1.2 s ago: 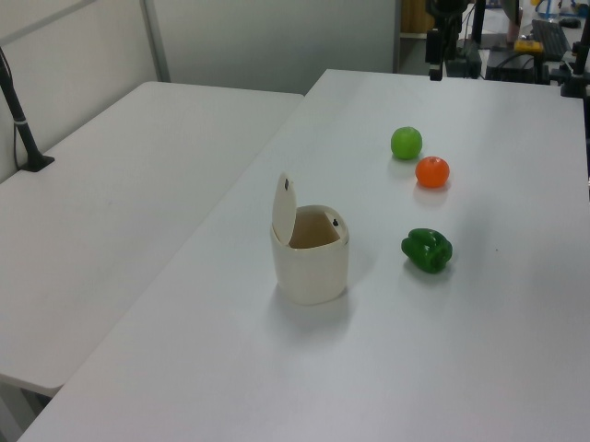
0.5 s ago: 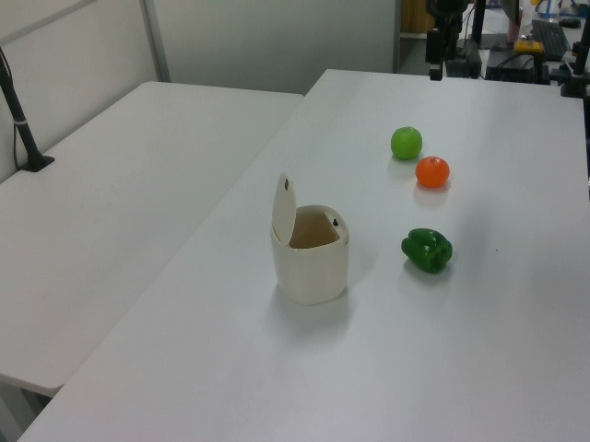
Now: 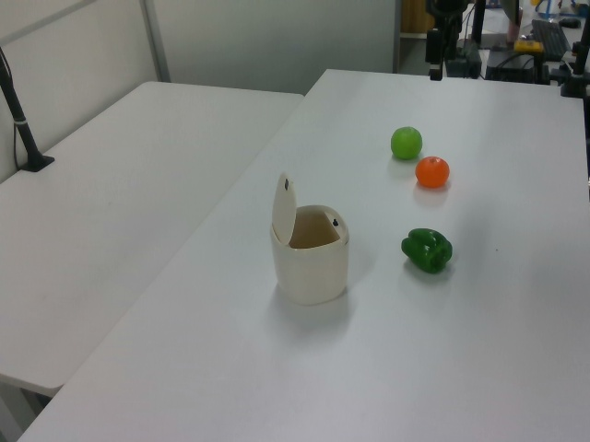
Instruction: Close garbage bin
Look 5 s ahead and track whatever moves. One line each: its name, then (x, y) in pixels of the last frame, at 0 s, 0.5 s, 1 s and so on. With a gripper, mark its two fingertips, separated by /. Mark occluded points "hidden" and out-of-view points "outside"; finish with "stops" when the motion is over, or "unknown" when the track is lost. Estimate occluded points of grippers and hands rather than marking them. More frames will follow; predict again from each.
cream garbage bin lid: (284, 210) (284, 210) (284, 210) (284, 210) (284, 210) (284, 210) (284, 210) (284, 210) (286, 210) (293, 213) (301, 217)
gripper: (450, 60)/(437, 80) (449, 66)/(439, 81) (444, 76)/(443, 77) (414, 78)/(414, 78) (346, 94)/(345, 94) (288, 131)/(288, 132) (266, 154)/(266, 154) (265, 166)/(265, 166) (278, 183)/(278, 183) (291, 191)/(291, 191) (309, 197)/(309, 198)

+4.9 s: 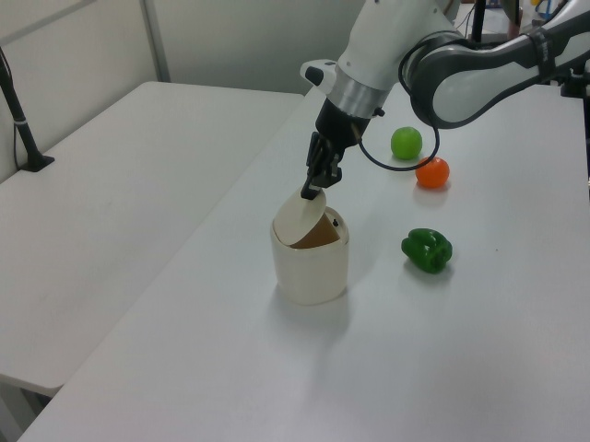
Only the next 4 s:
cream garbage bin lid: (300, 215) (306, 221) (309, 227) stops
gripper: (305, 196)/(305, 197) (323, 202)/(323, 202) (328, 216)/(329, 216) (329, 220)/(329, 220) (329, 220)/(329, 220) (328, 217)/(328, 217) (362, 159)/(362, 159) (415, 110)/(415, 110) (449, 83)/(447, 86)

